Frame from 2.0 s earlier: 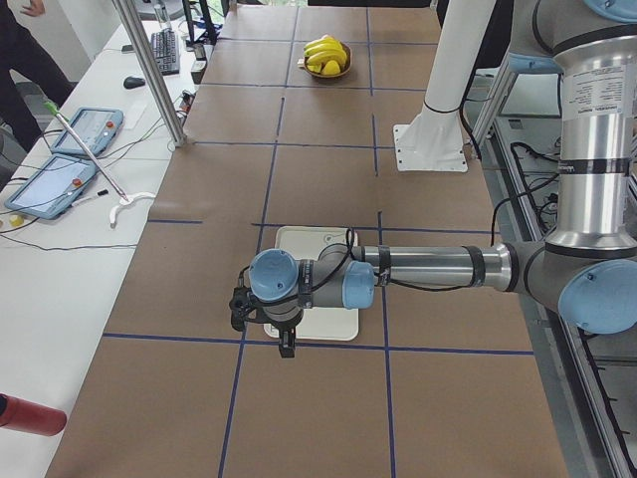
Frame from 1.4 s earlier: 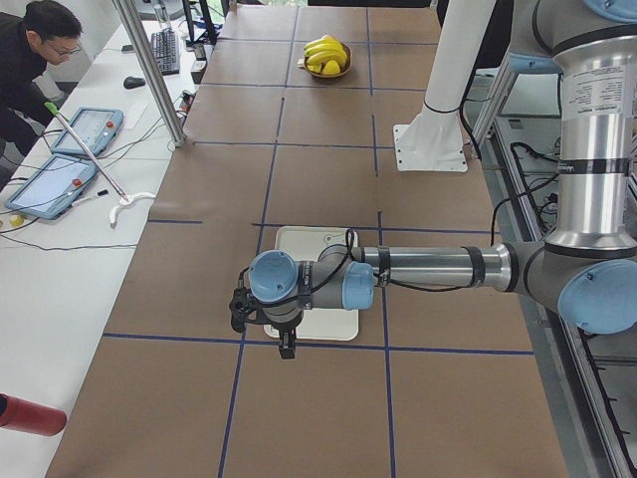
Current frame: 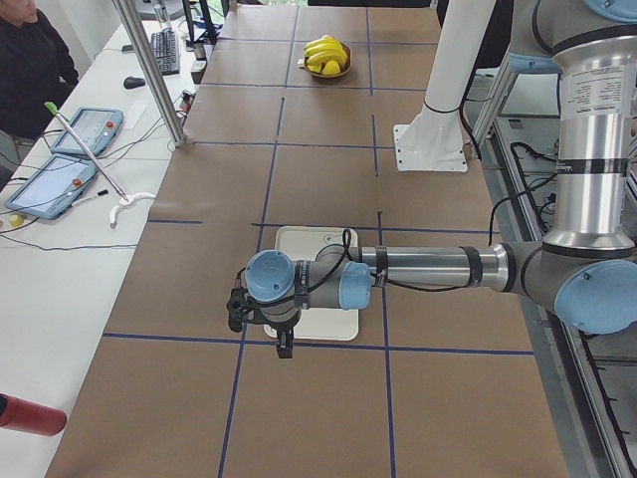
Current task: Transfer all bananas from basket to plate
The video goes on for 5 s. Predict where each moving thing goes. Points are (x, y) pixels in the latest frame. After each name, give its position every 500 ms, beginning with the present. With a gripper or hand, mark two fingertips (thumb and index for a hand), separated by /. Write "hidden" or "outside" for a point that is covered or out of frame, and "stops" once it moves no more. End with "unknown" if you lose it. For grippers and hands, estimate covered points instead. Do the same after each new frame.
human hand on the right: outside outside outside (129, 49)/(136, 47) (129, 47)/(136, 45) (120, 27)/(125, 25) (103, 17)/(104, 14) (85, 6)/(81, 4) (80, 3)/(74, 0) stops
robot's right gripper: outside outside outside (315, 11)/(309, 6) (312, 27)/(309, 19) (318, 42)/(314, 34) (323, 52)/(318, 44) (325, 56)/(320, 48) (326, 58)/(321, 51) stops

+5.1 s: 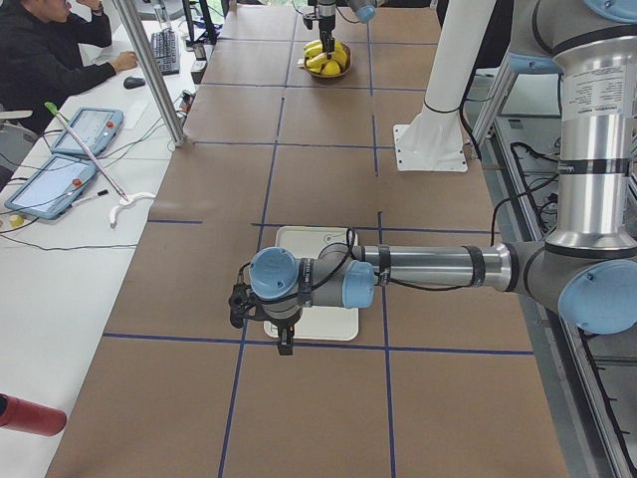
yellow banana: (327, 58) (327, 58) (327, 57) (327, 55) (327, 52) (326, 62) (325, 75) (327, 84) (330, 89) (334, 93) (336, 95)
human hand on the right: (80, 3)/(74, 0) (80, 3)/(74, 0) (80, 3)/(74, 0) (80, 3)/(74, 0) (80, 3)/(74, 0) (80, 3)/(74, 0) (80, 3)/(74, 0) (77, 3)/(71, 0) (72, 3)/(66, 0) (68, 3)/(61, 0) (68, 3)/(61, 0)
robot's left gripper: (289, 345)/(290, 308) (288, 344)/(290, 307) (288, 344)/(290, 307) (288, 344)/(289, 307) (286, 340)/(288, 303) (277, 300)/(283, 265) (274, 233)/(277, 203) (286, 164)/(284, 137) (300, 121)/(294, 94) (318, 103)/(312, 77) (326, 100)/(320, 75)
robot's right gripper: (329, 59)/(325, 53) (329, 59)/(325, 54) (329, 59)/(326, 55) (330, 51)/(327, 48) (328, 44)/(325, 42) (321, 61)/(319, 60) (325, 76)/(323, 75) (327, 78)/(326, 78) (331, 83)/(330, 83) (335, 88)/(333, 88) (336, 89)/(335, 90)

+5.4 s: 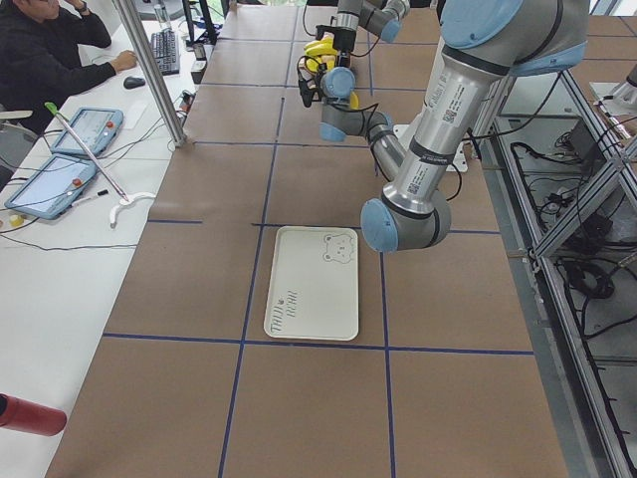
yellow banana: (336, 96) (335, 96) (334, 96) (328, 122) (317, 177) (306, 233) (301, 272) (308, 284) (314, 297) (311, 305) (310, 308)
robot's left gripper: (326, 99)/(320, 76) (324, 95)/(321, 85) (323, 95)/(321, 87) (310, 123)/(308, 115) (295, 173)/(293, 165) (283, 238)/(284, 229) (284, 287)/(284, 277) (296, 299)/(296, 289) (299, 300)/(297, 290) (300, 297)/(298, 271) (290, 259)/(288, 233)
robot's right gripper: (337, 89)/(335, 90) (338, 89)/(335, 89) (339, 84)/(335, 86) (337, 80)/(333, 82) (334, 78)/(331, 79) (330, 76)/(327, 77) (328, 76)/(325, 77) (327, 76)/(324, 77) (326, 77)/(324, 77) (323, 75)/(322, 75) (318, 64)/(317, 58)

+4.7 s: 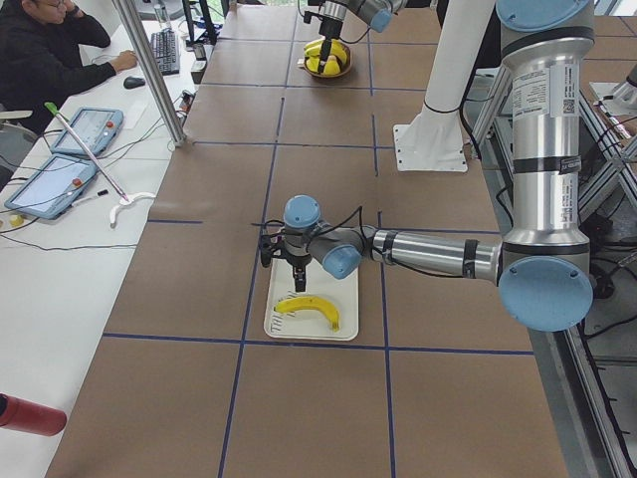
robot's left gripper: (298, 289)/(296, 262) (288, 243)/(285, 217) (297, 197)/(291, 175) (304, 183)/(298, 161) stops
robot's right gripper: (320, 72)/(320, 71) (320, 60)/(320, 53) (332, 52)/(330, 43) (331, 49)/(329, 40) (329, 46)/(328, 36) (329, 48)/(329, 38) (332, 52)/(331, 43) (333, 53)/(332, 44) (334, 53)/(333, 45) (334, 53)/(333, 48) (334, 47)/(334, 43)

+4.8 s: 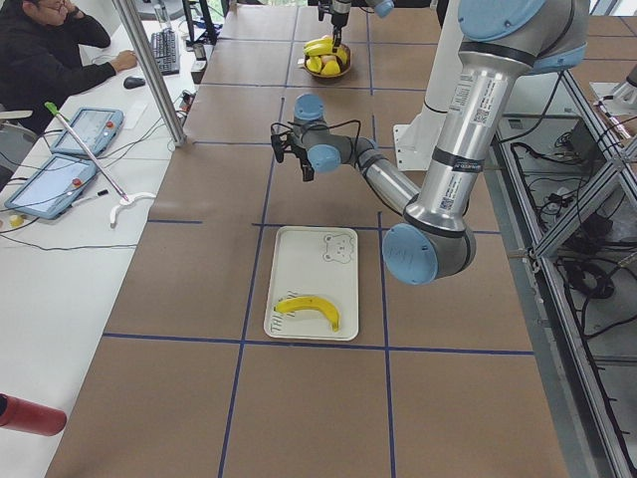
yellow banana: (326, 53) (324, 47) (323, 50) (327, 69) (331, 89) (334, 95) (335, 96) (332, 102) (327, 108) (324, 155) (320, 211)
robot's left gripper: (305, 180)/(299, 158) (305, 179)/(299, 157) (304, 162)/(298, 140) (308, 133)/(302, 109) (312, 113)/(305, 88) (322, 105)/(314, 81) (324, 104)/(318, 85) (322, 99)/(319, 91) (314, 112)/(311, 103) (301, 172)/(299, 164) (304, 237)/(302, 229)
robot's right gripper: (334, 52)/(334, 48) (334, 38)/(333, 36) (322, 46)/(321, 45) (325, 74)/(324, 73) (336, 90)/(335, 90) (339, 94)/(338, 95) (339, 95)/(338, 95) (341, 92)/(337, 93) (340, 88)/(337, 90) (334, 85)/(332, 86) (332, 85)/(330, 85)

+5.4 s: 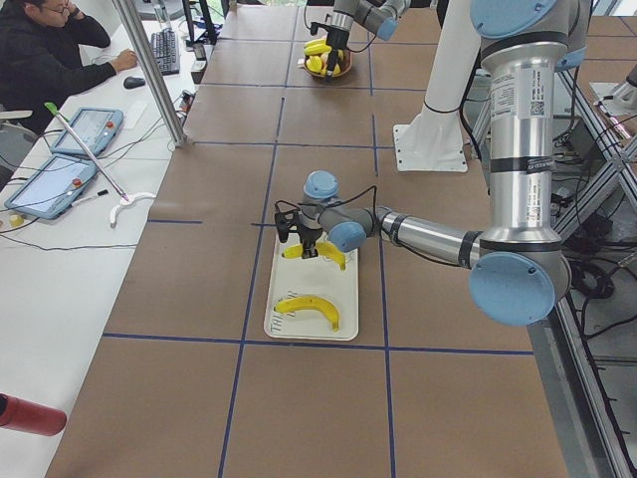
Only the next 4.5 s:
yellow banana: (317, 251) (314, 265) (311, 280) (310, 288) stops
robot's left gripper: (305, 257)/(302, 249) (299, 279)/(298, 270) (298, 284)/(295, 265) (297, 248)/(294, 222) (296, 202)/(289, 177) (299, 190)/(292, 166) (299, 187)/(292, 163) stops
robot's right gripper: (327, 82)/(326, 82) (315, 70)/(315, 66) (312, 56)/(311, 51) (314, 48)/(313, 41) (319, 43)/(318, 33) (322, 44)/(320, 32) (323, 46)/(322, 37) (327, 50)/(325, 41) stops

